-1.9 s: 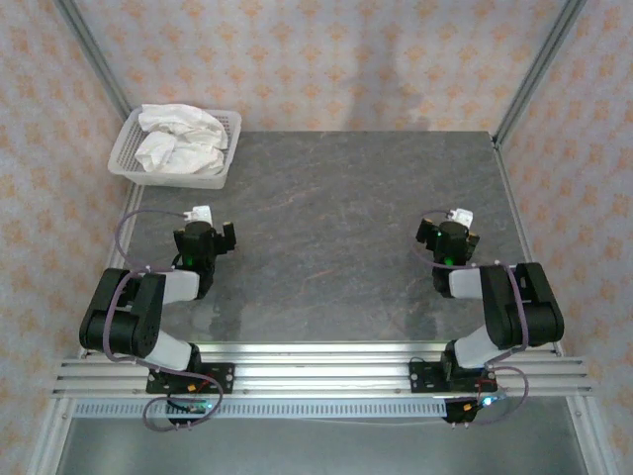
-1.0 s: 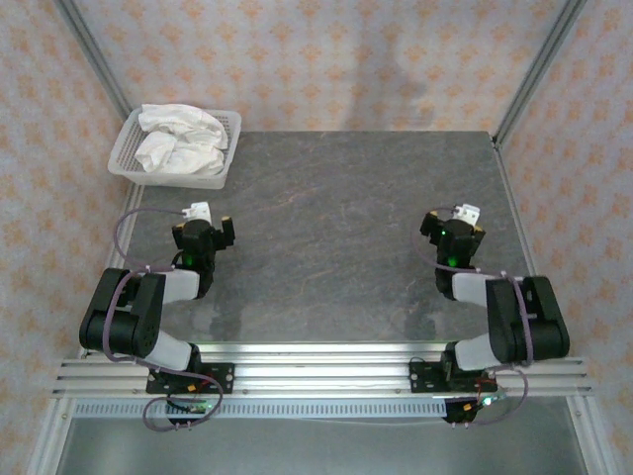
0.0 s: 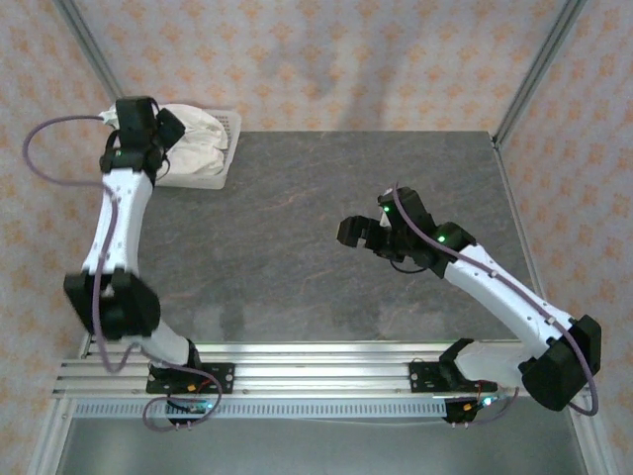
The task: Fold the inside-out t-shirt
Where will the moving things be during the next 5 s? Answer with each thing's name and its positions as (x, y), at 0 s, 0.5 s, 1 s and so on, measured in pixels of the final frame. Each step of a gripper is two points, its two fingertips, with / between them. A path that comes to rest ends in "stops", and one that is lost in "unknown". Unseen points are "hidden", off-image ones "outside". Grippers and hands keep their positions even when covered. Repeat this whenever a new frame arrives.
white t-shirt: (182, 140) (183, 140) (189, 139) (215, 153) (259, 191) (304, 229) (332, 253) (338, 254) (343, 255) (340, 261) (335, 267)
robot's left gripper: (143, 148)/(167, 123) (180, 154)/(198, 130) (195, 132)/(198, 129) (201, 56)/(201, 56) (288, 144)/(289, 144) (257, 206)/(279, 206) (268, 267)/(296, 265) (286, 228)/(312, 223) (308, 231)/(308, 231) (300, 165)/(300, 165) (333, 193)/(333, 193)
robot's right gripper: (343, 233)/(375, 243) (340, 236)/(373, 246) (337, 227)/(372, 234) (355, 203)/(389, 215) (385, 204)/(418, 220) (380, 221)/(415, 232) (365, 250)/(376, 253) (395, 232)/(395, 232) (412, 223)/(412, 223) (422, 213)/(422, 213) (359, 234)/(387, 220)

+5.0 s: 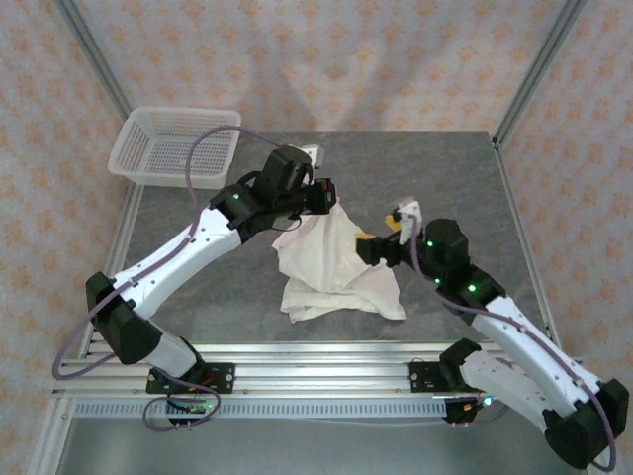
white t-shirt: (335, 267) (337, 261) (348, 268) (348, 268) (350, 266) (352, 281) (348, 281) (350, 227) (347, 203) (339, 200) (346, 194)
robot's left gripper: (333, 193)/(333, 193) (312, 182)/(328, 184) (289, 202)/(314, 204) (285, 240)/(310, 234) (306, 226)/(306, 226) (273, 285)/(289, 283) (280, 230)/(302, 223) (290, 211)/(290, 211) (131, 116)/(131, 116) (143, 126)/(143, 126) (207, 106)/(207, 106)
robot's right gripper: (358, 234)/(386, 220) (356, 217)/(356, 217) (415, 270)/(415, 270) (419, 268)/(419, 269) (423, 260)/(424, 260) (424, 261)/(424, 261) (422, 262)/(422, 262) (437, 238)/(437, 238) (483, 144)/(483, 144) (523, 118)/(523, 118) (430, 30)/(430, 30)

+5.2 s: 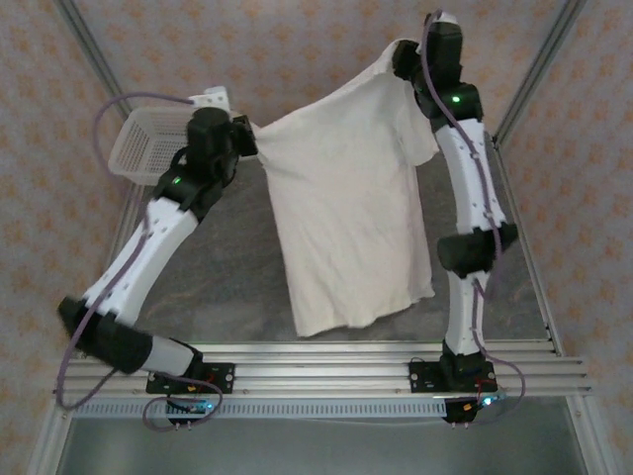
white t-shirt: (352, 191) (376, 210) (376, 210) (376, 210) (376, 210) (376, 210) (369, 211) (353, 213) stops
robot's left gripper: (233, 119)/(239, 118) (235, 120)/(267, 114) (326, 228)/(355, 227) (325, 269)/(343, 269) (321, 260)/(321, 260) (297, 245)/(304, 244) (305, 246)/(320, 244) (281, 244)/(306, 246) (333, 283)/(357, 297) (351, 294)/(351, 294) (339, 278)/(339, 278)
robot's right gripper: (404, 47)/(414, 50) (390, 64)/(422, 82) (426, 223)/(459, 242) (427, 243)/(455, 267) (423, 243)/(450, 267) (417, 251)/(444, 275) (409, 269)/(409, 269) (343, 264)/(358, 273) (403, 273)/(422, 288) (405, 276)/(425, 290) (367, 268)/(390, 273)

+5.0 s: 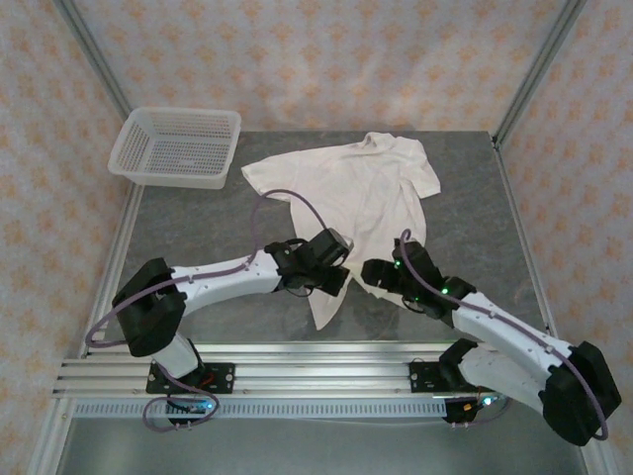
robot's left gripper: (339, 278)/(339, 278) (334, 274)/(334, 274) (320, 269)/(324, 271) (335, 262)/(354, 277) (348, 257)/(350, 258) (345, 245)/(366, 255) (363, 247)/(382, 263) (337, 241)/(351, 248) (360, 263)/(378, 274) (355, 256)/(364, 262) (357, 238)/(357, 238)
robot's right gripper: (367, 268)/(390, 273) (369, 278)/(384, 278) (387, 267)/(387, 267) (386, 254)/(386, 254) (408, 248)/(408, 248) (400, 247)/(400, 247) (397, 242)/(397, 242) (402, 244)/(402, 244) (402, 244)/(402, 244) (403, 244)/(403, 244) (419, 253)/(429, 256)

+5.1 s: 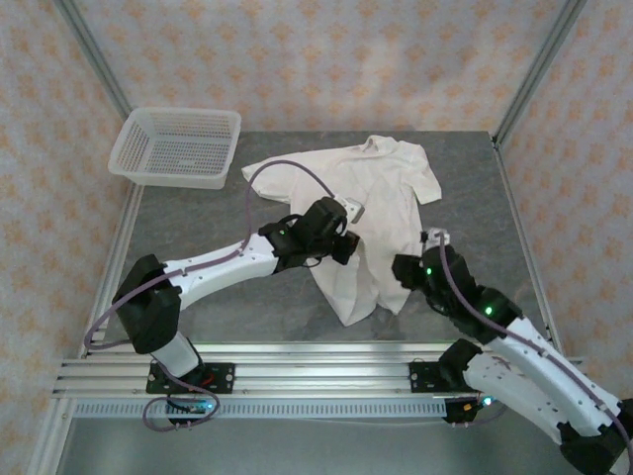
white t-shirt: (354, 214) (354, 214) (358, 218) (372, 224) (358, 236) (345, 248) (342, 240) (343, 237) (331, 254) (341, 246) (352, 238)
robot's left gripper: (355, 239)/(355, 239) (351, 244)/(351, 244) (373, 234)/(373, 234) (379, 235)/(379, 235) (399, 204)/(399, 204) (390, 204)/(390, 204) (397, 206)/(397, 206) (393, 203)/(393, 203) (385, 170)/(385, 170) (396, 179)/(396, 179) (399, 200)/(399, 200)
robot's right gripper: (398, 257)/(408, 258) (362, 263)/(362, 263) (369, 236)/(369, 236) (385, 216)/(385, 216) (345, 254)/(345, 254) (356, 245)/(356, 245) (348, 241)/(348, 241) (341, 227)/(341, 227) (330, 251)/(330, 251) (310, 256)/(310, 256) (328, 232)/(328, 232)

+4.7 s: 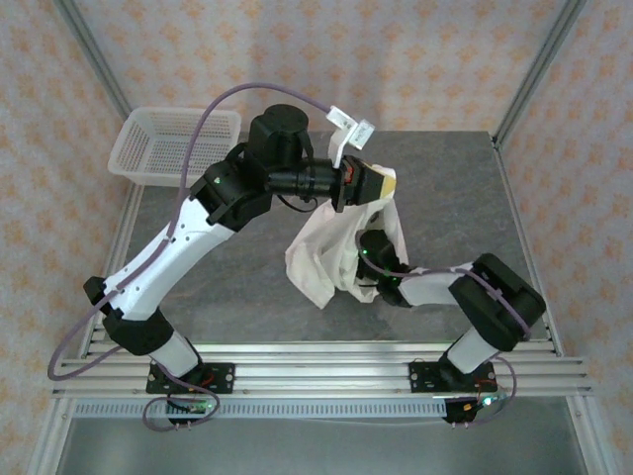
white t-shirt: (348, 239) (354, 237) (357, 243) (356, 247) (361, 242) (349, 260) (356, 262) (362, 259) (351, 257) (339, 256) (339, 261)
robot's left gripper: (393, 182)/(393, 182) (406, 220)/(406, 220) (405, 241)/(405, 241) (401, 255)/(401, 255) (318, 167)/(318, 167) (271, 229)/(271, 229) (252, 211)/(277, 201) (336, 210)/(358, 218) (316, 190)/(317, 190) (328, 205)/(328, 205) (312, 204)/(312, 204)
robot's right gripper: (320, 244)/(320, 244) (331, 227)/(331, 227) (339, 234)/(361, 240) (344, 253)/(362, 252) (352, 262)/(353, 262) (361, 230)/(361, 230) (373, 194)/(373, 194) (365, 196)/(365, 196) (378, 245)/(379, 245) (363, 249)/(381, 237) (338, 234)/(338, 233)

